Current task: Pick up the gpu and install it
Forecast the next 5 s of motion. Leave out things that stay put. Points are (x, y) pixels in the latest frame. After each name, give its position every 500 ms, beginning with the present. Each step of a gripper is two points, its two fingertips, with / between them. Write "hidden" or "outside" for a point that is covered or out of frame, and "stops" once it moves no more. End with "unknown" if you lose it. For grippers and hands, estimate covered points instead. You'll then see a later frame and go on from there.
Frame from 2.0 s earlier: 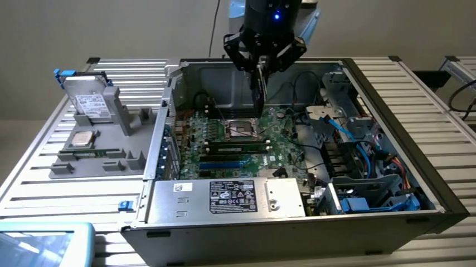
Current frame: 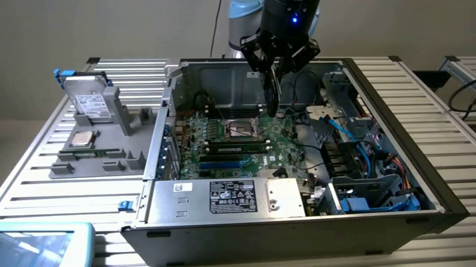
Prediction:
graphics card: (273, 88) (272, 88) (271, 89) (271, 89) (270, 89) (267, 89) (265, 89) (263, 89) (261, 88) stops
gripper: (273, 84)/(264, 84) (272, 84)/(263, 84) (271, 84)/(262, 85) (269, 84)/(261, 85) (268, 84)/(260, 86) (267, 84)/(259, 86) (266, 85)/(259, 87) (265, 85)/(258, 88) stops

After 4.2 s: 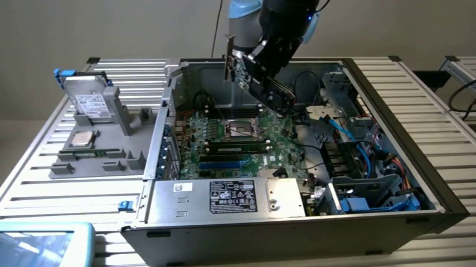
gripper: (263, 86)/(258, 89) (263, 86)/(257, 90) (262, 87)/(257, 91) (261, 88)/(258, 92) (261, 88)/(258, 93) (261, 89)/(259, 94) (261, 90)/(260, 96) (263, 92)/(262, 97) stops

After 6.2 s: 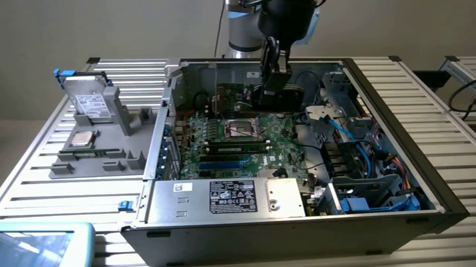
graphics card: (260, 97) (256, 100) (252, 103) (248, 105) (245, 110) (241, 116) (239, 121) (238, 125) (237, 131) (232, 134) (228, 137)
gripper: (263, 96)/(264, 101) (260, 98)/(261, 104) (255, 100)/(256, 106) (253, 103)/(254, 109) (247, 107)/(248, 113) (246, 114)/(247, 120) (245, 119)/(246, 125) (244, 124)/(245, 131) (242, 129)/(242, 135) (240, 131)/(240, 137) (233, 133)/(233, 139)

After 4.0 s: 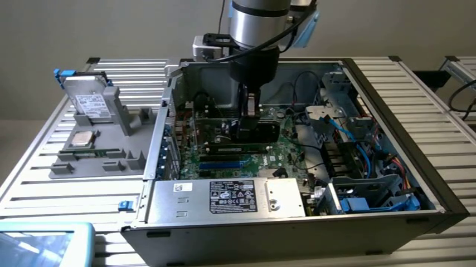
graphics card: (237, 131) (232, 134) (228, 137) (224, 140) (221, 143) (220, 145) (219, 148) (218, 150) stops
gripper: (242, 129)/(242, 135) (240, 131)/(240, 137) (233, 133)/(233, 139) (227, 136)/(227, 143) (226, 140)/(226, 146) (226, 144)/(226, 150) (226, 146)/(226, 153) (225, 148)/(225, 155) stops

